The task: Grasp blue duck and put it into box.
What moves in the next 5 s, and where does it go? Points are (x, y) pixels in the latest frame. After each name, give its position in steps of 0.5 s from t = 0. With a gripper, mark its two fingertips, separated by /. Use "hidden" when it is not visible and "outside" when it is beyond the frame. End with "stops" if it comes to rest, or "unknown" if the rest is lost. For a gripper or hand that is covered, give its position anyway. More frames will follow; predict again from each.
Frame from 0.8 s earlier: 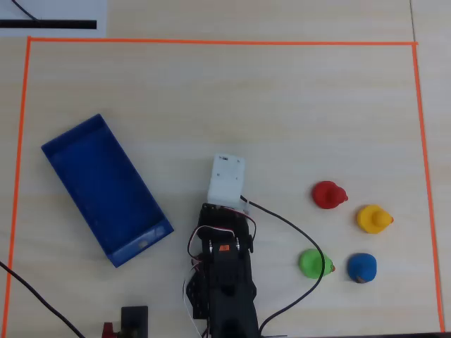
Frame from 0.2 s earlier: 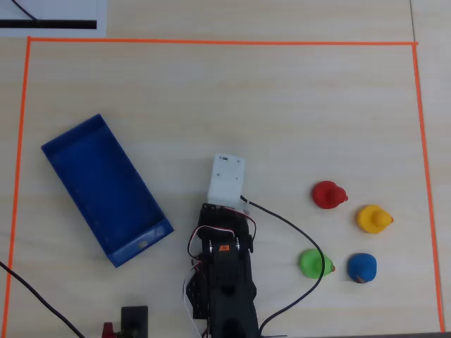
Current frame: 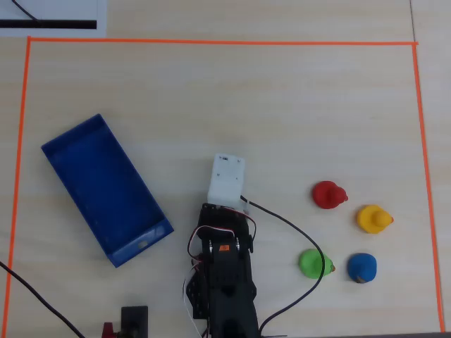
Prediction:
blue duck: (362, 268) (362, 268) (362, 268) hidden (362, 268) (362, 268) (362, 268) (362, 268) (364, 266) (369, 261) (374, 257)
gripper: (218, 208)/(215, 208) (236, 188)/(223, 183) (393, 170)/(381, 142) outside (436, 301)/(439, 265) (404, 287)/(405, 252) (397, 289)/(397, 255) (382, 289)/(382, 255) (367, 286)/(365, 253) (363, 277)/(360, 249) (368, 272)/(367, 265)

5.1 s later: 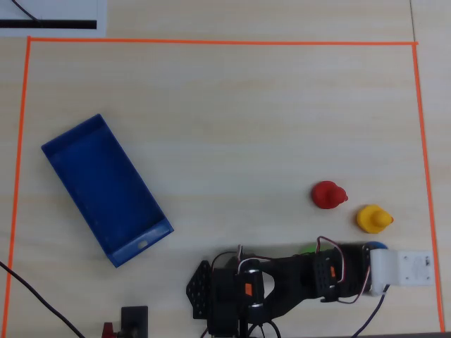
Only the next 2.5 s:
blue duck: (375, 256) (287, 151) (113, 157) (95, 171) (88, 177) (88, 177)
gripper: (375, 264)/(375, 257) (294, 145)/(292, 140) (106, 169)/(100, 166) (91, 167)/(69, 161) (170, 145)/(166, 143) (211, 191)/(211, 191)

